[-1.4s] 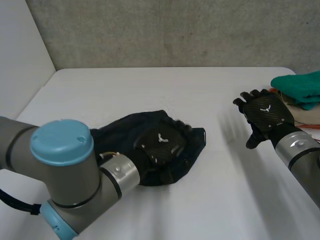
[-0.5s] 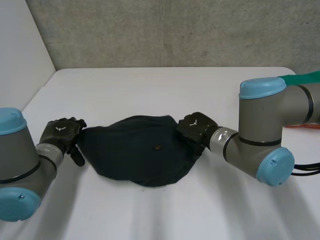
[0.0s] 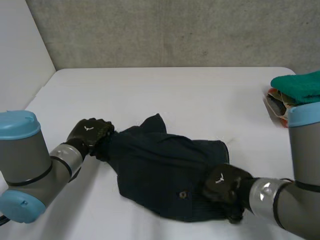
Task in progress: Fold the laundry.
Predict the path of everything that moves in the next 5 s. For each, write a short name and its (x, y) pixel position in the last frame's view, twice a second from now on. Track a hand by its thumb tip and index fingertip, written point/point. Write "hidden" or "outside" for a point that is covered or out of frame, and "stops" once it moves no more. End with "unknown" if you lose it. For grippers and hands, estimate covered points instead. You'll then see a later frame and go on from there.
dark navy shorts: (166, 173) (166, 120) (167, 67) (167, 60) (170, 127) (169, 169) (167, 170) (164, 166) (162, 163) (164, 161) (175, 178)
left robot hand: (102, 157)/(113, 133) outside outside (115, 62)/(119, 37) (109, 165)/(124, 122) (115, 169)/(138, 120) (144, 127)/(158, 108) (123, 125)/(129, 110) (110, 155)/(116, 130) (94, 230)/(111, 190) (110, 239)/(121, 223)
right robot hand: (233, 220)/(205, 190) outside outside (218, 54)/(206, 28) (236, 154)/(216, 129) (246, 215)/(223, 192) (242, 210)/(220, 188) (241, 210)/(219, 187) (239, 204)/(219, 181) (240, 195)/(220, 171) (270, 226)/(243, 200)

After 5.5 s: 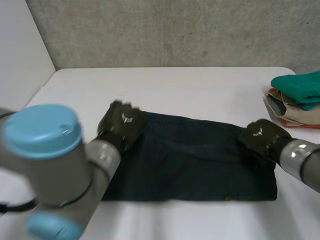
dark navy shorts: (187, 160) (195, 139) (196, 138) (210, 145) (183, 146) (183, 146) (183, 146) (182, 144) (193, 122) (295, 23) (299, 49)
left robot hand: (136, 143)/(143, 118) (146, 104)/(153, 82) (146, 117)/(152, 85) (134, 121)/(146, 74) (129, 118)/(138, 67) (162, 160)/(171, 120) (167, 147)/(189, 98) (171, 139)/(201, 84) (171, 139)/(202, 80) (171, 136)/(202, 79) (173, 136)/(203, 76)
right robot hand: (258, 163)/(238, 142) (238, 115)/(227, 94) (251, 157)/(239, 136) (267, 127)/(251, 106) (179, 152)/(155, 113) (214, 157)/(202, 123) (205, 178)/(193, 132) (200, 167)/(188, 127) (210, 137)/(200, 105) outside outside

